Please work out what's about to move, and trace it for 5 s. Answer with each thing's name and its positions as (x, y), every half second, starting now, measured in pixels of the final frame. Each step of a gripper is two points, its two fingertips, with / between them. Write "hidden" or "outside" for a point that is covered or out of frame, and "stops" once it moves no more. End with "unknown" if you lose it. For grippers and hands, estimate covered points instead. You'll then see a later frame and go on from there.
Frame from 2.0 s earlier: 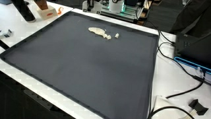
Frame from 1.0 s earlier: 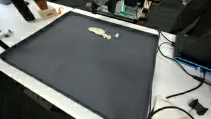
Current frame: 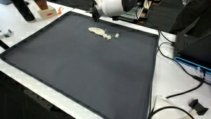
white dough scraper: (91, 11) (92, 14) (93, 16) (94, 18) (96, 18) (97, 17) (98, 16) (100, 15) (101, 12) (102, 10) (103, 15)
gripper: (90, 12)/(90, 13) (91, 14)/(92, 14) (92, 16)/(92, 17) (94, 20)/(94, 20) (95, 19)/(95, 19) (96, 18)/(97, 19) (98, 19)/(98, 19) (99, 18)/(100, 18) (101, 15)/(101, 15) stops

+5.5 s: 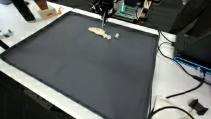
white dough scraper: (104, 20) (102, 23) (100, 26) (99, 29) (98, 30) (100, 29) (101, 27) (100, 30) (98, 35) (99, 33) (100, 31)
gripper: (104, 23)/(104, 23) (104, 27)/(104, 27) (101, 30)/(101, 30) (100, 32)/(100, 32) (100, 32)/(100, 33) (101, 31)/(101, 31) (102, 29)/(102, 29) (101, 33)/(101, 33) (99, 37)/(99, 37) (98, 38)/(99, 38) (101, 35)/(101, 35)

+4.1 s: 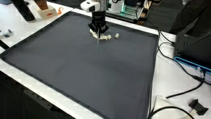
long piece of white dough: (99, 36) (99, 34) (99, 33) (98, 31) (98, 30) (98, 31) (99, 32) (100, 34) (100, 36) (99, 34) (97, 31)
white dough scraper: (98, 36) (99, 33) (100, 30) (101, 28) (101, 26) (101, 27) (101, 31) (99, 34) (98, 38) (98, 33) (98, 27)
gripper: (99, 38)/(99, 38) (98, 38)/(99, 38) (101, 34)/(101, 34) (102, 30)/(102, 30) (102, 28)/(102, 29) (102, 29)/(102, 29) (101, 33)/(101, 33) (99, 39)/(99, 39) (98, 41)/(99, 41) (100, 34)/(101, 34) (102, 29)/(102, 29)

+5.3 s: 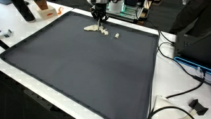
white dough scraper: (99, 24) (99, 25) (98, 27) (97, 29) (97, 28) (96, 28) (98, 22) (104, 10) (108, 3) (110, 1) (110, 1)
gripper: (99, 26)/(100, 26) (99, 26)/(99, 26) (99, 29)/(99, 29) (97, 33)/(97, 33) (95, 38)/(96, 38) (95, 37)/(96, 37) (98, 25)/(99, 25) (104, 14)/(105, 14) (108, 8)/(108, 8) (110, 4)/(110, 4) (111, 5)/(112, 5)

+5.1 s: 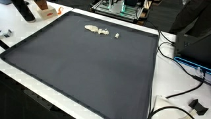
white dough scraper: (110, 1) (108, 2) (107, 8) (107, 14) (106, 18) (104, 19) (102, 20) (101, 20) (101, 20) (102, 19) (103, 17)
gripper: (111, 5)/(112, 5) (108, 7)/(108, 7) (108, 13)/(109, 13) (109, 19)/(110, 18) (106, 22)/(106, 22) (103, 23)/(103, 23) (101, 24)/(102, 23) (101, 24)/(102, 24) (101, 24)/(101, 24) (101, 24)/(101, 24) (102, 21)/(102, 21)

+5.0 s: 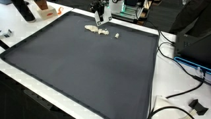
white dough scraper: (103, 17) (100, 9) (98, 1) (89, 0) (85, 7) (84, 13) (87, 18) (89, 20) (93, 22) (98, 25) (102, 28)
gripper: (102, 21)/(102, 21) (100, 17)/(100, 17) (96, 3)/(96, 3) outside (84, 7)/(84, 8) (84, 13)/(84, 14) (86, 18)/(86, 18) (89, 19)/(89, 19) (92, 20)/(92, 21) (97, 23)/(97, 24) (100, 29)/(100, 29)

